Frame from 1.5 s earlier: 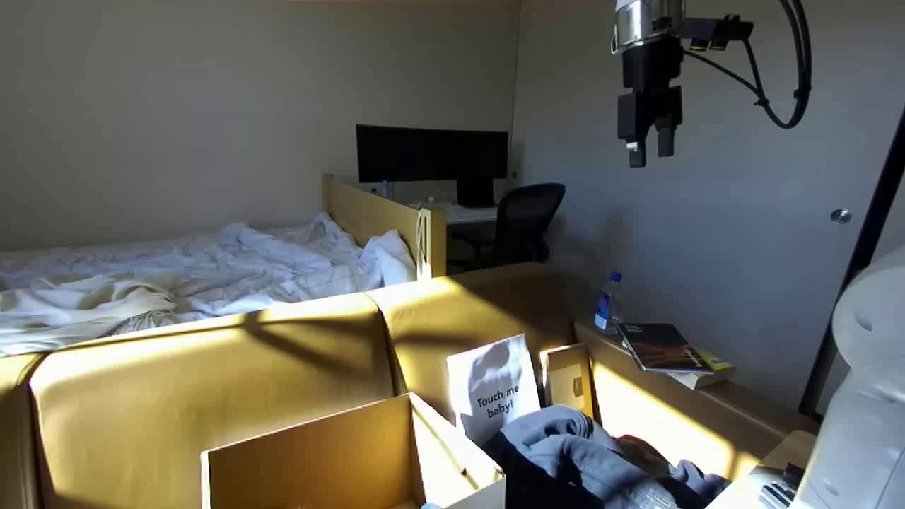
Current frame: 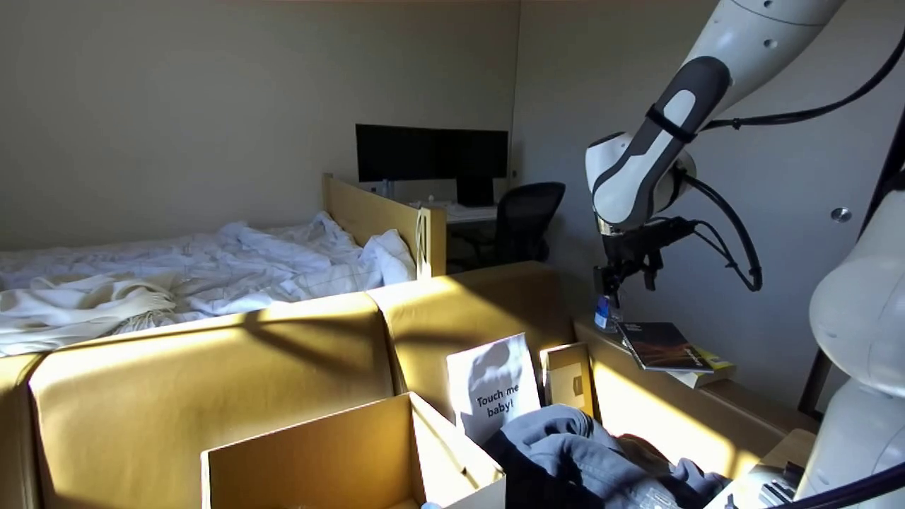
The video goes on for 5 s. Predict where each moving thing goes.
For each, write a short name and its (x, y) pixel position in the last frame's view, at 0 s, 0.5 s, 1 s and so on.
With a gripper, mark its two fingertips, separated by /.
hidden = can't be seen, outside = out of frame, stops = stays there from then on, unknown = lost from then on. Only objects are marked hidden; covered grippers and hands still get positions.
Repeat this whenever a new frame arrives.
black spiral notebook: (663, 346) (663, 346) (663, 346) (663, 346) (663, 346) (680, 348) (685, 352) (680, 365) (642, 364) (580, 311) (537, 282)
gripper: (650, 291)/(617, 307) (656, 302)/(621, 317) (669, 345)/(635, 365) (656, 365)/(624, 383) (660, 336)/(630, 355) (674, 348)/(658, 360) (675, 354)/(670, 359) (672, 368)/(668, 373) (638, 355)/(635, 359) (588, 294)/(584, 296) (548, 250)/(545, 252)

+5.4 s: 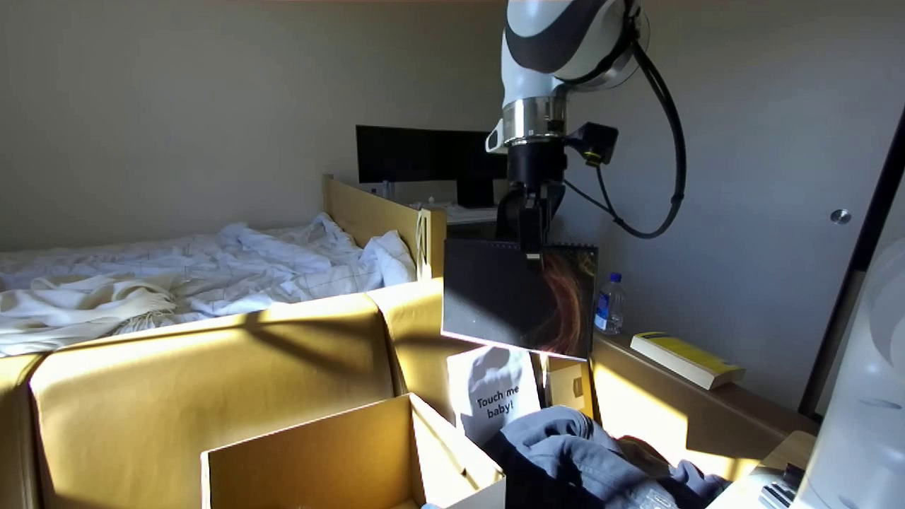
black spiral notebook: (519, 298) (521, 363) (458, 397) (383, 440) (391, 497) (414, 501) (431, 505) hidden hidden hidden hidden
gripper: (538, 278)/(537, 280) (544, 358)/(545, 360) (499, 331)/(500, 334) (404, 420)/(407, 427) (413, 471)/(417, 478) outside outside (400, 471)/(407, 508) (417, 317)/(413, 347) (524, 244)/(515, 265) (649, 231)/(633, 248)

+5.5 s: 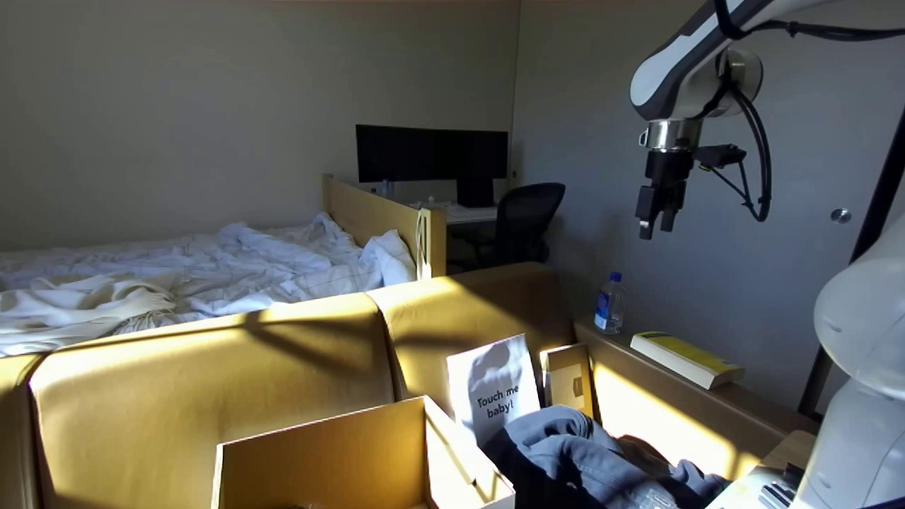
gripper: (666, 231)/(646, 239) (662, 238)/(641, 244) (704, 245)/(691, 250) (703, 249)/(698, 252) (701, 280)/(701, 280) (717, 320)/(716, 320) (737, 337)/(737, 337) (719, 342)/(719, 342) (708, 348)/(708, 348) (703, 349)/(703, 349) (688, 346)/(688, 346)

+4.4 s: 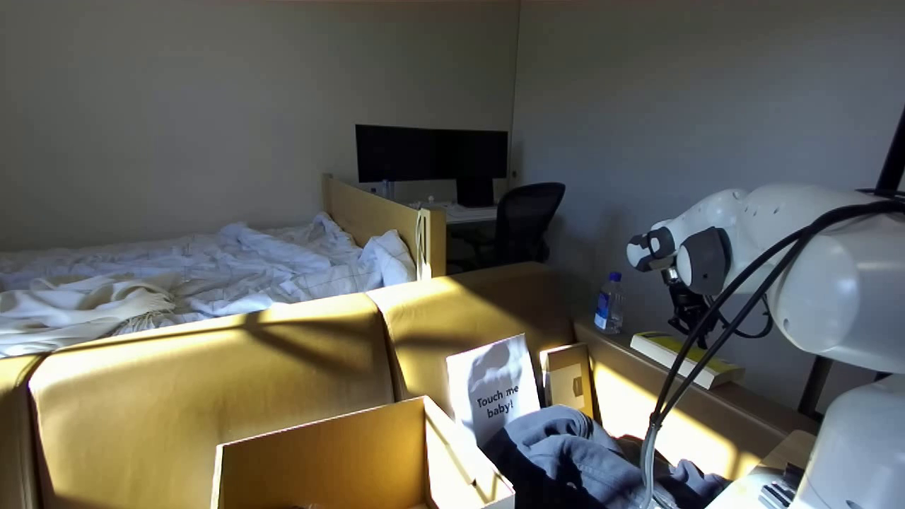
gripper: (705, 349)/(705, 349) (691, 347)/(690, 347) (689, 346)/(689, 346) (713, 348)/(713, 348) (712, 349)/(711, 349) (711, 347)/(710, 347) (702, 337)/(702, 337) (694, 342)/(694, 342) (691, 357)/(691, 358) (688, 361)/(688, 361) (730, 364)/(730, 364)

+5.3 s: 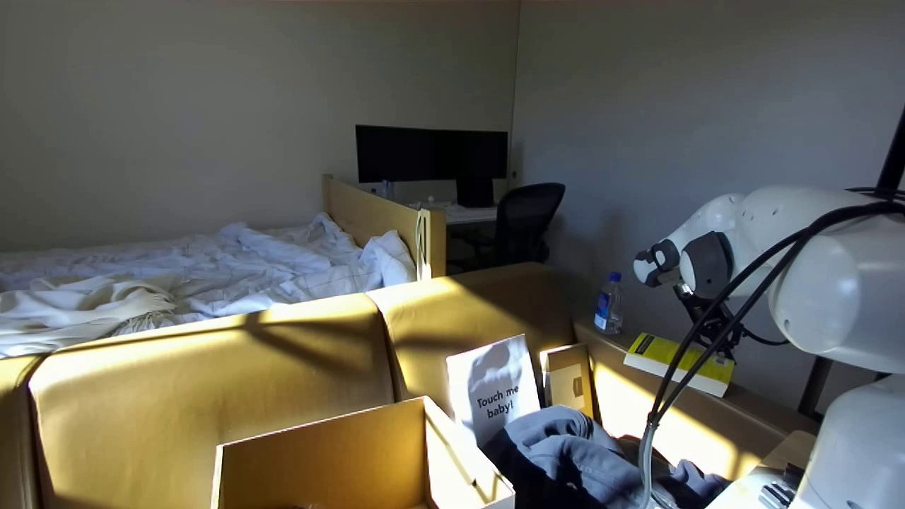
gripper: (735, 365)/(734, 365) (723, 302)/(722, 303) (719, 253)/(719, 253) (686, 247)/(686, 247) (653, 241)/(652, 241) (628, 241)/(628, 241) (610, 251)/(610, 251) (618, 253)/(617, 253) (604, 301)/(604, 301) (606, 318)/(606, 319) (623, 305)/(623, 305)

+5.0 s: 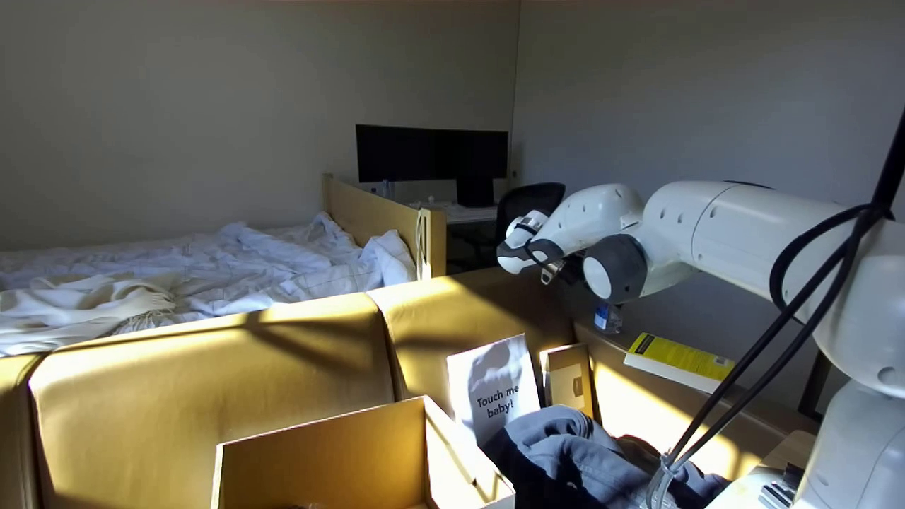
gripper: (623, 305)/(623, 305) (594, 322)/(594, 322) (581, 325)/(581, 325) (586, 329)/(586, 329) (596, 344)/(596, 344) (611, 314)/(611, 314) (616, 300)/(616, 300) (617, 319)/(617, 318) (632, 333)/(632, 332) (634, 332)/(634, 332) (636, 339)/(636, 338)

